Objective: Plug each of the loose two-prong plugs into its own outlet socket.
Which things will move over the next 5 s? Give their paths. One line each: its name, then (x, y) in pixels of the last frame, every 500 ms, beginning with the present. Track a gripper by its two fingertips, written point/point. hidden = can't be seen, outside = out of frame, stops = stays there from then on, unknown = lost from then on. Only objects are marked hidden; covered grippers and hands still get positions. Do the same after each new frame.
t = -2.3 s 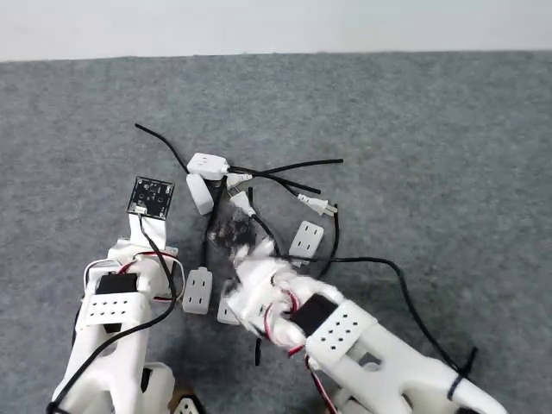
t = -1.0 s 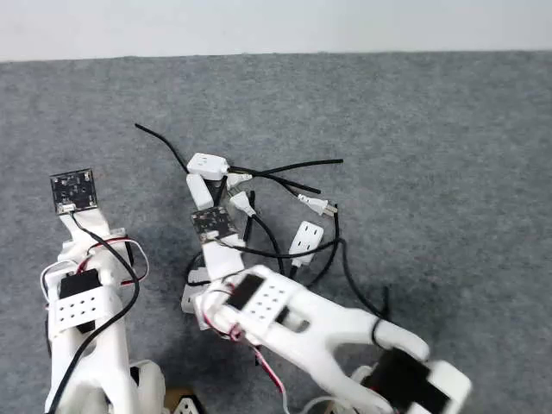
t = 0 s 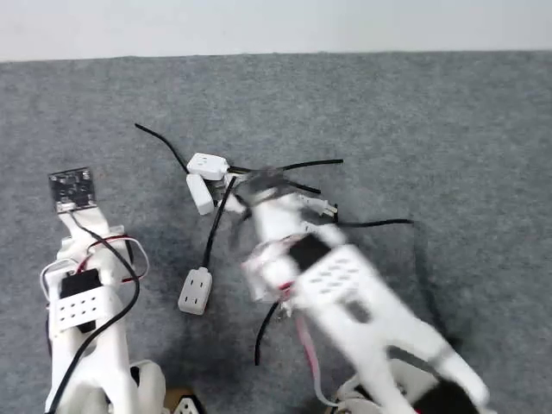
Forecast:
white outlet socket with cord: (281, 299) hidden hidden hidden hidden hidden hidden hidden (549, 330) stops
white outlet socket with cord: (200, 274) (201, 274) (202, 274) (202, 274) (222, 280) (231, 269) (240, 257) (249, 245) stops
white two-prong plug with cord: (312, 280) (312, 280) (312, 280) (312, 280) (312, 280) (312, 280) (312, 280) (312, 280) (312, 280) (312, 280) (323, 278)
white two-prong plug with cord: (254, 204) (265, 192) (269, 187) stops
left gripper: (107, 263)/(129, 258) (156, 275)/(187, 276) (182, 286)/(218, 291) (184, 292)/(216, 298) (202, 296)/(225, 304) (213, 287)/(241, 295) (224, 278)/(258, 285) (235, 269)/(274, 275) (211, 257)/(247, 256) (183, 227)/(198, 228) (181, 223)/(192, 223)
right gripper: (276, 295)/(289, 289) (450, 299)/(463, 302) outside outside outside outside outside (487, 280)/(509, 292) (360, 266)/(384, 268) (302, 284)/(324, 281) (303, 288)/(323, 286)

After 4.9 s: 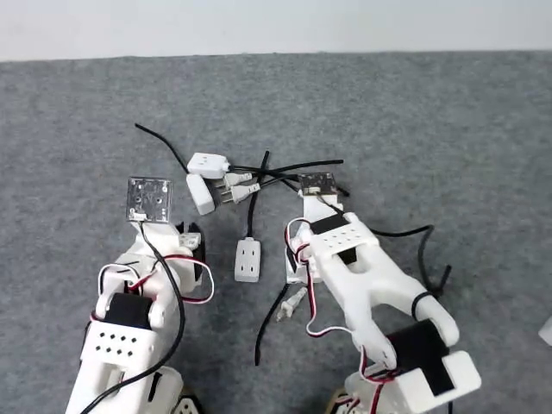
white two-prong plug with cord: (312, 280) (369, 267) (425, 253) (470, 244) (469, 251) (469, 252) (472, 253) (474, 254) (474, 254) (469, 250) (462, 245)
left gripper: (181, 223)/(192, 223) (181, 224)/(193, 224) (182, 224)/(193, 224) (182, 224)/(193, 224) (183, 223)/(193, 224) (183, 223)/(193, 224) (183, 223)/(193, 224) (183, 222)/(193, 222) (184, 222)/(206, 223) (182, 225)/(206, 226) (180, 229)/(202, 230)
right gripper: (291, 290)/(311, 288) (354, 280)/(371, 279) (416, 270)/(430, 270) (466, 264)/(478, 263) (466, 271)/(477, 268) (454, 283)/(479, 270) (466, 287)/(491, 270) (462, 279)/(491, 268) (471, 273)/(488, 268) (469, 269)/(481, 266) (462, 264)/(474, 262)

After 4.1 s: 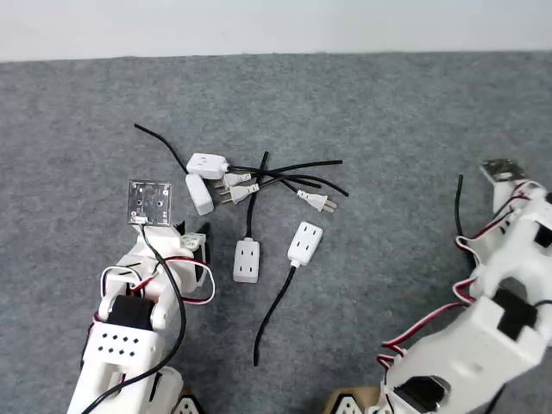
white two-prong plug with cord: (474, 254) (467, 249) (461, 244) (446, 227) (298, 228) (271, 238) (271, 239) (265, 250) hidden hidden hidden
left gripper: (184, 223)/(209, 223) (182, 226)/(205, 227) (180, 230)/(201, 231) (167, 233)/(188, 234) (196, 257)/(211, 264) (202, 286)/(215, 298) (198, 276)/(211, 286) (199, 268)/(212, 278) (194, 282)/(208, 292) (148, 253)/(166, 253) (120, 235)/(139, 231)
right gripper: (474, 273)/(487, 268) (468, 268)/(480, 265) (461, 263)/(473, 261) (446, 250)/(457, 249) (295, 254)/(306, 249) (273, 265)/(284, 259) (274, 266)/(285, 260) (268, 277)/(279, 269) (261, 271)/(272, 263) (251, 264)/(262, 257) (246, 262)/(257, 255)

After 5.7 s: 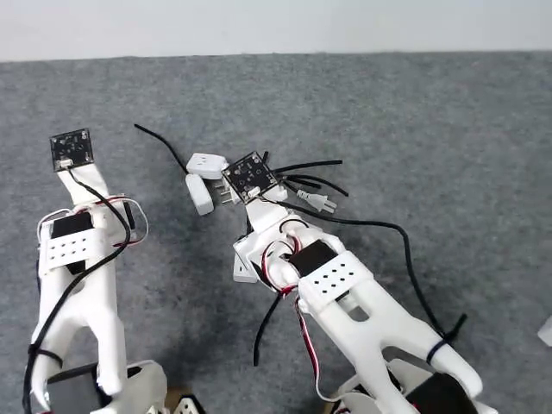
left gripper: (115, 231)/(134, 227) (115, 232)/(134, 228) (114, 232)/(133, 228) (111, 232)/(130, 227) (111, 232)/(130, 227) (125, 234)/(146, 231) (139, 236)/(162, 234) (170, 241)/(196, 242) (267, 259)/(302, 273) (293, 248)/(327, 267) (290, 245)/(319, 260)
right gripper: (244, 262)/(255, 255) (242, 267)/(253, 260) (239, 268)/(250, 261) (237, 270)/(249, 264) (254, 274)/(266, 268) (340, 280)/(352, 277) (426, 285)/(439, 285) (501, 293)/(514, 296) (530, 310)/(543, 316) stops

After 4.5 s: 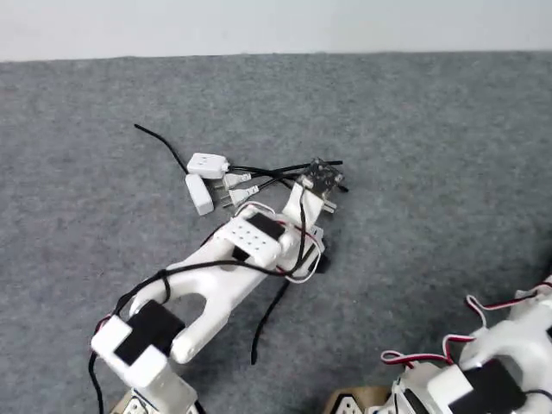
white outlet socket with cord: (295, 260) (291, 263) (287, 266) (266, 267) (244, 269) stops
white two-prong plug with cord: (297, 191) (297, 191) (297, 191) (297, 191) (297, 191) (297, 191) (297, 191) (297, 191) (295, 194) (291, 199) (289, 203)
left gripper: (293, 248)/(327, 267) (290, 245)/(319, 260) (286, 242)/(310, 253) (261, 241)/(294, 249) (235, 239)/(277, 246) (187, 235)/(231, 232) (127, 250)/(154, 242) (104, 275)/(125, 269) (113, 275)/(134, 269) stops
right gripper: (530, 310)/(543, 316) (531, 311)/(544, 316) (532, 311)/(545, 317) (532, 311)/(545, 317) (532, 311)/(545, 317) (526, 300)/(544, 308) (468, 266)/(491, 272) (358, 222)/(380, 218) (307, 208)/(327, 198) (297, 208)/(317, 197) (291, 210)/(310, 198)

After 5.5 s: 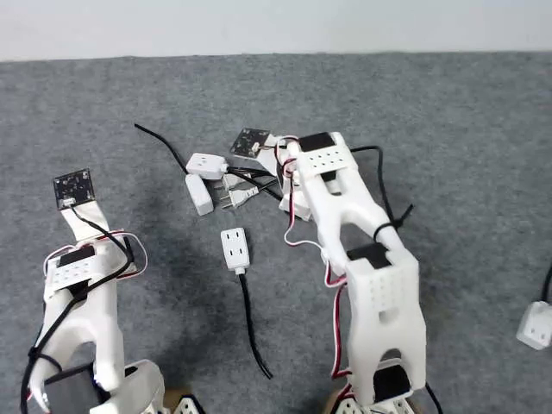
white two-prong plug with cord: (289, 204) (289, 200) (291, 206) (273, 227) (229, 243) (226, 238) (234, 228) (242, 218) stops
left gripper: (115, 273)/(135, 268) (115, 273)/(135, 268) (115, 273)/(135, 268) (120, 274)/(140, 271) (134, 275)/(152, 280) (140, 279)/(158, 284) (144, 283)/(163, 288) stops
right gripper: (291, 214)/(310, 200) (290, 219)/(308, 207) (290, 229)/(304, 222) (273, 248)/(287, 242) (237, 278)/(250, 268) (230, 271)/(243, 261) (229, 254)/(243, 245) (229, 238)/(243, 229) (231, 238)/(244, 230) stops

